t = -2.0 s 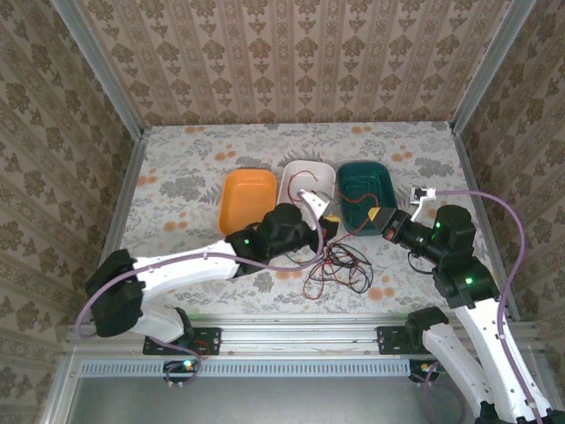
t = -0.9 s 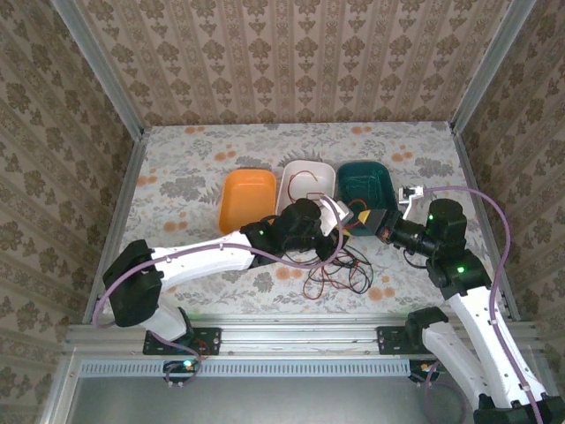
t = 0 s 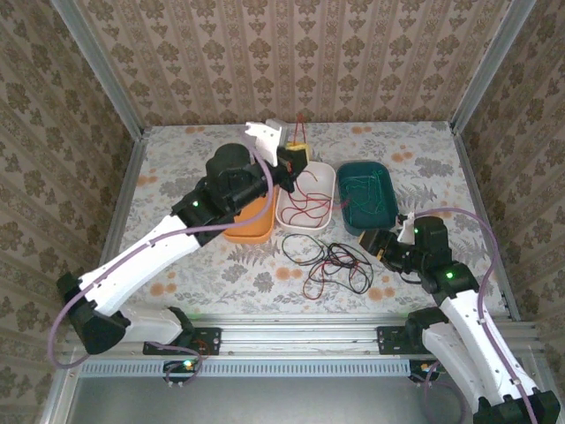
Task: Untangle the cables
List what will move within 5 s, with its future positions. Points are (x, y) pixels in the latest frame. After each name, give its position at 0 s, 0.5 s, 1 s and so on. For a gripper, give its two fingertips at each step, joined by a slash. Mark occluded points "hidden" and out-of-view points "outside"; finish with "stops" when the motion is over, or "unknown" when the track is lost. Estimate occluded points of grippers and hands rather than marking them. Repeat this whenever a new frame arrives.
red cable: (329, 274) (329, 274) (329, 274) (329, 274) (329, 274) (329, 274) (329, 274) (329, 274) (323, 224) (306, 158) (306, 166)
long black cable: (347, 269) (347, 269) (347, 269) (347, 269) (347, 269) (347, 269) (347, 269) (347, 269) (343, 267) (339, 274) (338, 276)
robot's left gripper: (307, 148)/(308, 148) (314, 166)/(314, 166) (303, 188)/(312, 190) (306, 166)/(329, 174) (326, 243)/(342, 259) (307, 273)/(321, 290) (306, 280)/(317, 291) (311, 280)/(311, 280) (309, 216)/(310, 216) (276, 143)/(277, 144) (294, 139)/(295, 139)
robot's right gripper: (359, 239)/(370, 248) (360, 240)/(371, 247) (361, 241)/(371, 248) (361, 242)/(371, 250) (359, 257)/(367, 262) (359, 261)/(367, 266) (358, 260)/(366, 266) (345, 274)/(358, 280) (348, 275)/(361, 282) (349, 270)/(362, 276) (349, 265)/(362, 271)

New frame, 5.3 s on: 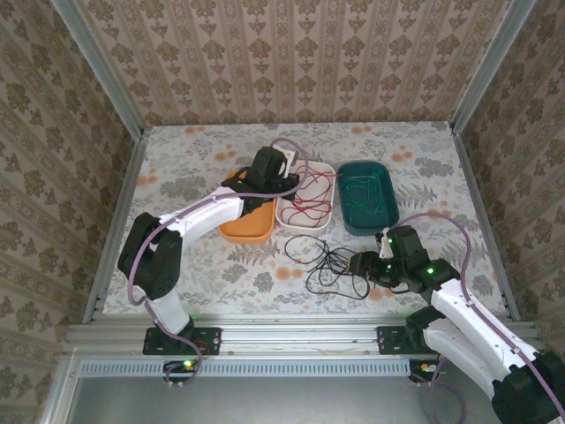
red cable: (309, 182) (309, 185) (308, 190) stops
long black cable: (342, 263) (342, 263) (342, 263) (342, 264) (344, 264) (357, 256) (424, 230) (412, 216) (380, 217) (362, 226) (351, 235)
long black cable: (338, 276) (338, 276) (338, 276) (338, 276) (340, 276) (349, 279) stops
robot's left gripper: (294, 180)/(295, 180) (294, 191)/(298, 191) (300, 173)/(324, 179) (305, 242)/(326, 255) (318, 249)/(336, 260) (316, 254)/(334, 265) (315, 254)/(333, 265) (318, 239)/(338, 254) (342, 244)/(356, 265) (343, 236)/(357, 254) (345, 226)/(359, 244)
robot's right gripper: (350, 266)/(362, 272) (350, 268)/(363, 273) (351, 269)/(364, 274) (348, 274)/(357, 278) (350, 274)/(351, 275) (375, 232)/(376, 232) (443, 196)/(444, 196) (426, 192)/(427, 192) (386, 186)/(387, 186) (381, 187)/(381, 187) (372, 191)/(373, 191)

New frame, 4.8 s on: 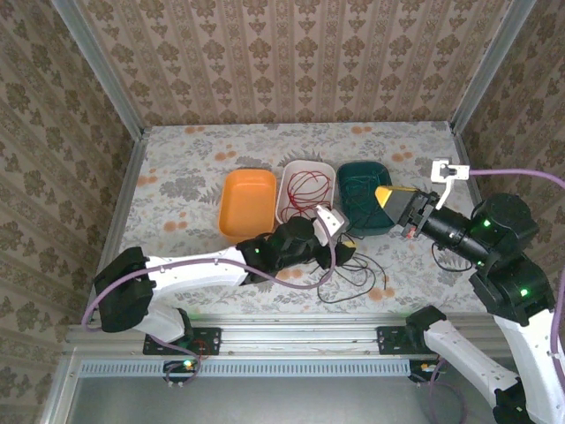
long black cable: (353, 232) (347, 238) (341, 237) (336, 235) (335, 229) (313, 201) (254, 187) (253, 193) (251, 200) stops
robot's left gripper: (339, 226)/(354, 243) (357, 226)/(361, 231) (349, 214)/(357, 224) (340, 221)/(355, 243) (359, 231)/(359, 231) (319, 155)/(319, 155) (251, 152)/(252, 152) (254, 195)/(257, 196) (242, 185)/(263, 186) (279, 203)/(302, 211) (340, 251)/(353, 267)
robot's right gripper: (377, 188)/(377, 188) (368, 193)/(369, 193) (360, 197)/(360, 197) (361, 196)/(361, 196) (362, 197)/(363, 197) (371, 209)/(386, 216) (367, 217)/(382, 224) (366, 219)/(380, 224) (367, 222)/(381, 228) (365, 229)/(380, 235) (367, 235)/(382, 243)

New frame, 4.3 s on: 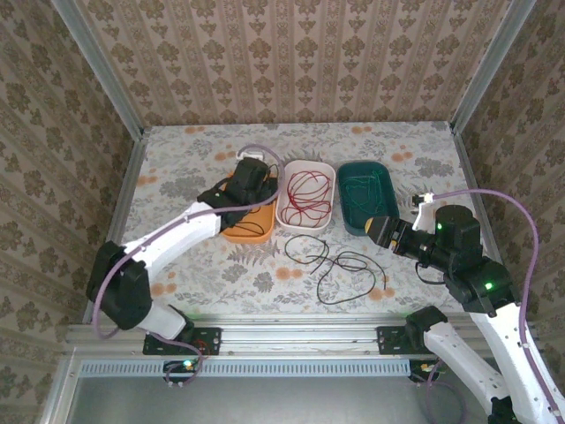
long black cable: (350, 277) (354, 275) (358, 273) (350, 259) (278, 210) (254, 225) (267, 222) (287, 211) (300, 206) (304, 212) (278, 195)
robot's left gripper: (247, 182)/(269, 183) (327, 246)/(342, 263) (351, 254)/(351, 254) (341, 237)/(341, 238) (273, 176)/(273, 176) (221, 171)/(221, 171) (255, 169)/(255, 169) (281, 161)/(282, 161) (292, 160)/(293, 160) (295, 187)/(295, 187) (280, 203)/(280, 203)
robot's right gripper: (367, 223)/(382, 228) (364, 237)/(380, 244) (369, 237)/(384, 245) (366, 230)/(379, 237) (370, 236)/(384, 244) (369, 237)/(383, 245) (352, 245)/(365, 250) (317, 265)/(334, 263) (322, 252)/(322, 252) (335, 240)/(336, 240) (300, 206)/(300, 206)

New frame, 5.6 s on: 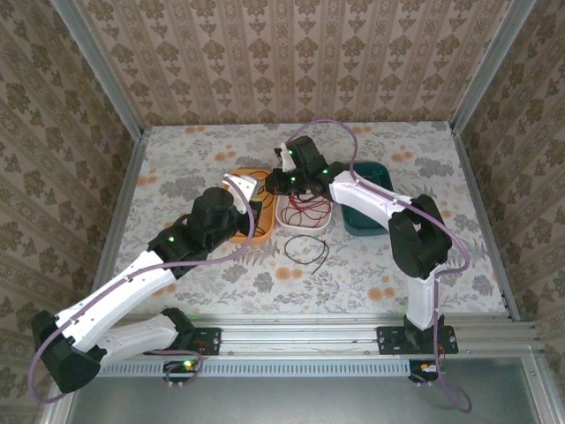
long black cable: (256, 194) (252, 198) (249, 202) (247, 206) stops
short black cable: (308, 252) (308, 252) (308, 252) (308, 252) (308, 252) (308, 252) (308, 252) (308, 252) (308, 252) (309, 252) (295, 232)
robot's left gripper: (259, 199)/(259, 200) (256, 199)/(256, 199) (235, 232)/(235, 232) (228, 238)/(228, 238) (235, 221)/(235, 221) (242, 204)/(265, 204) (281, 224)/(304, 235) (318, 250)/(333, 264) (327, 265)/(327, 265) (328, 263)/(328, 263) (307, 217)/(307, 217)
robot's right gripper: (266, 185)/(267, 186) (281, 164)/(281, 164) (264, 192)/(265, 192) (255, 202)/(259, 200) (272, 186)/(291, 181) (328, 236)/(346, 233) (356, 255)/(375, 257) (366, 253)/(383, 258) (368, 253)/(386, 258) stops

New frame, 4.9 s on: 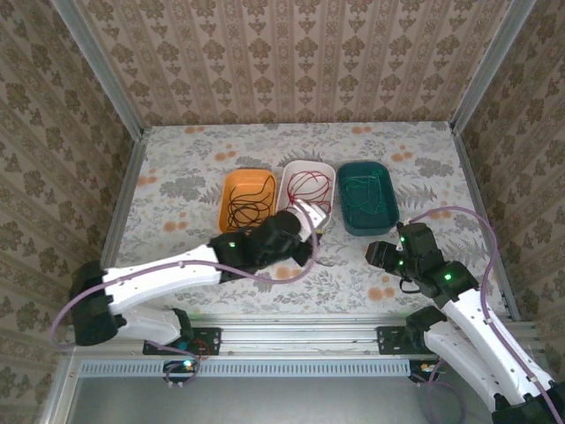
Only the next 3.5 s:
short black cable: (308, 245) (245, 184) (247, 210) stops
robot's left gripper: (319, 230)/(319, 231) (254, 177)/(254, 177) (267, 201)/(268, 201) (219, 179)/(253, 180) (145, 236)/(180, 225) (151, 229)/(183, 223) (164, 202)/(195, 200) (164, 204)/(194, 202)
robot's right gripper: (371, 251)/(388, 256) (368, 251)/(385, 257) (365, 250)/(382, 255) (369, 248)/(387, 253) (395, 224)/(427, 236) (400, 205)/(432, 213) (380, 191)/(410, 192) (378, 195)/(408, 195)

